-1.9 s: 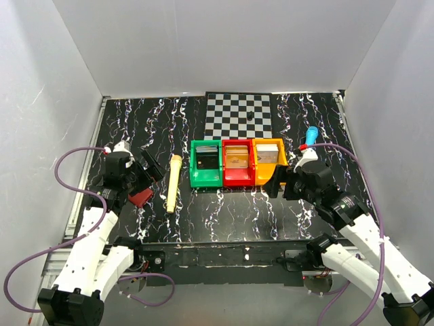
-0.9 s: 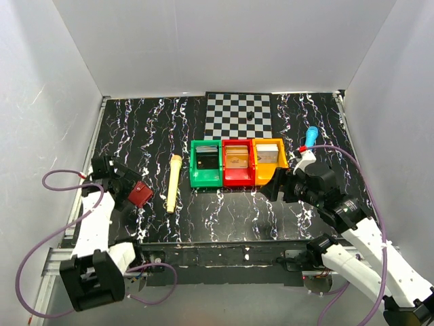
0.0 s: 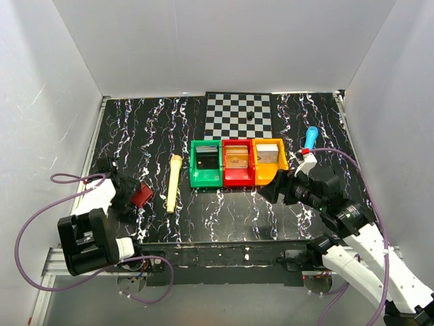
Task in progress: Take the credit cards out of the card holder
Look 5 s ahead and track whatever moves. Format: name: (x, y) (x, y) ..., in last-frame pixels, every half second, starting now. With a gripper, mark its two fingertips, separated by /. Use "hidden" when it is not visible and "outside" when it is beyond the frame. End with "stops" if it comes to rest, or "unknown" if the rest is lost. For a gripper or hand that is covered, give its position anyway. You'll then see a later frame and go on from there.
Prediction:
red card holder: (140, 194) (140, 192) (141, 189) (140, 186) (169, 175) (199, 201) (212, 215) (213, 216) (214, 215) (220, 213) (220, 213)
robot's left gripper: (130, 209)/(139, 191) (133, 203)/(138, 193) (135, 201)/(139, 193) (136, 191)/(137, 189) (158, 178)/(159, 177) (202, 211)/(203, 210) (203, 217)/(209, 214) (195, 215)/(199, 213) (196, 219)/(200, 218) (205, 215)/(209, 214) (202, 212)/(209, 211)
robot's right gripper: (259, 190)/(276, 189) (258, 191)/(275, 190) (258, 191)/(275, 190) (258, 191)/(274, 190) (258, 192)/(275, 191) (254, 199)/(268, 197) (249, 211)/(264, 210) (244, 212)/(259, 210) (240, 214)/(255, 212) (239, 216)/(254, 215) (230, 213)/(244, 213)

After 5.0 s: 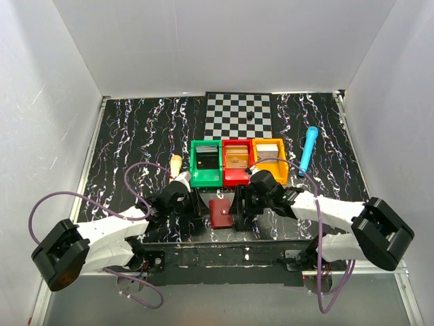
red card holder: (220, 213) (221, 213) (222, 213) (222, 213) (221, 213) (225, 214) (229, 211) (231, 212) (226, 209) stops
robot's left gripper: (204, 213)/(210, 211) (209, 215)/(214, 214) (210, 215)/(214, 214) (210, 215)/(214, 214) (210, 215)/(214, 214) (203, 214)/(209, 212) (206, 205)/(213, 204) (211, 200)/(219, 205) (217, 203)/(221, 210) (220, 202)/(221, 208) (219, 202)/(219, 205)
robot's right gripper: (229, 212)/(241, 212) (225, 210)/(236, 211) (224, 209)/(235, 210) (227, 215)/(233, 216) (229, 217)/(230, 217) (232, 216)/(232, 216) (236, 217)/(236, 217) (237, 216)/(237, 216) (234, 213)/(234, 213) stops

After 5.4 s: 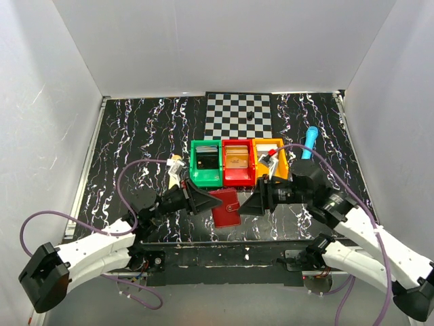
red card holder: (225, 207) (225, 196) (226, 193) (225, 192) (225, 192) (224, 193) stops
robot's left gripper: (222, 200)/(222, 200) (223, 189)/(225, 189) (220, 182)/(222, 182) (222, 185)/(224, 184) (220, 185)/(223, 184) (220, 185)/(222, 184) stops
robot's right gripper: (237, 211)/(241, 207) (246, 201)/(261, 193) (237, 187)/(255, 179) (227, 192)/(242, 185) (227, 193)/(238, 188) (228, 192)/(235, 189) (229, 192)/(236, 189) (228, 193)/(237, 189) (225, 196)/(234, 191) (226, 195)/(232, 192) (228, 194)/(229, 194)

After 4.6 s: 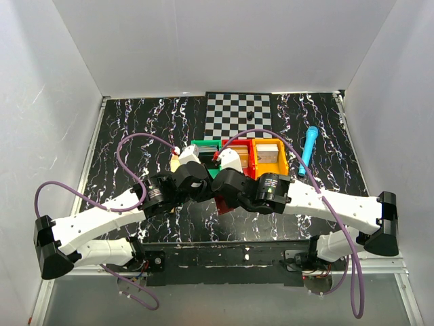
red card holder: (223, 196) (223, 196) (223, 196) (223, 196) (223, 196) (223, 196) (220, 197) (219, 197) (222, 199) (226, 201) (231, 203)
robot's left gripper: (218, 189)/(221, 188) (218, 188)/(221, 187) (218, 188)/(220, 187) (217, 188)/(219, 187) (217, 188)/(219, 187) (217, 188)/(219, 187) (214, 189)/(216, 188) (212, 190)/(215, 189) (215, 188)/(217, 187) (221, 193)/(224, 192) (228, 194)/(229, 195)
robot's right gripper: (227, 195)/(232, 193) (228, 194)/(228, 194) (228, 195)/(228, 195) (228, 195)/(228, 195) (229, 194)/(229, 194) (229, 195)/(229, 195) (231, 195)/(231, 195) (229, 196)/(238, 192) (232, 194)/(240, 191) (237, 195)/(244, 192) (239, 195)/(246, 193)

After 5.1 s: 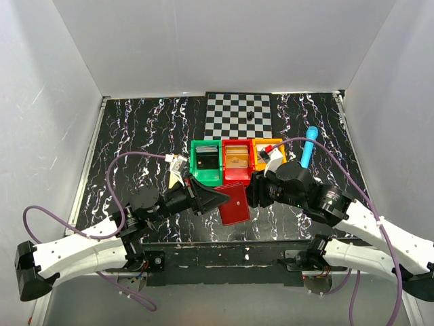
robot's left gripper: (229, 195)/(230, 196) (225, 191)/(224, 192) (230, 197)/(229, 198) (231, 191)/(229, 192) (231, 191)/(230, 192) (231, 191)/(229, 192) (231, 191)/(229, 192) (232, 191)/(230, 192) (233, 192)/(231, 193) (237, 182)/(224, 193) (231, 181)/(232, 186)
robot's right gripper: (238, 196)/(245, 194) (249, 192)/(256, 189) (263, 190)/(272, 180) (255, 200)/(258, 186) (248, 196)/(251, 184) (246, 195)/(249, 185) (246, 197)/(250, 186) (241, 200)/(246, 189) (240, 202)/(241, 199) (240, 200)/(240, 200) (242, 198)/(242, 198)

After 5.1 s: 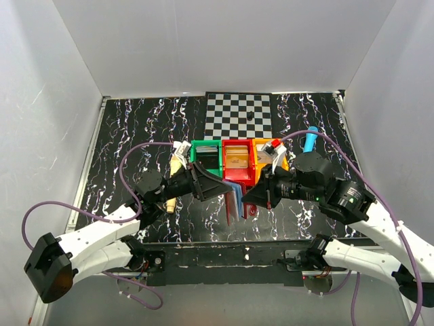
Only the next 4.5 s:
robot's left gripper: (230, 182)/(232, 186) (227, 187)/(231, 189) (224, 189)/(229, 191) (225, 195)/(230, 198) (223, 199)/(226, 202) (222, 200)/(224, 202) (223, 202)/(223, 203) (226, 200)/(226, 200) (230, 202)/(230, 203) (222, 198)/(223, 204)

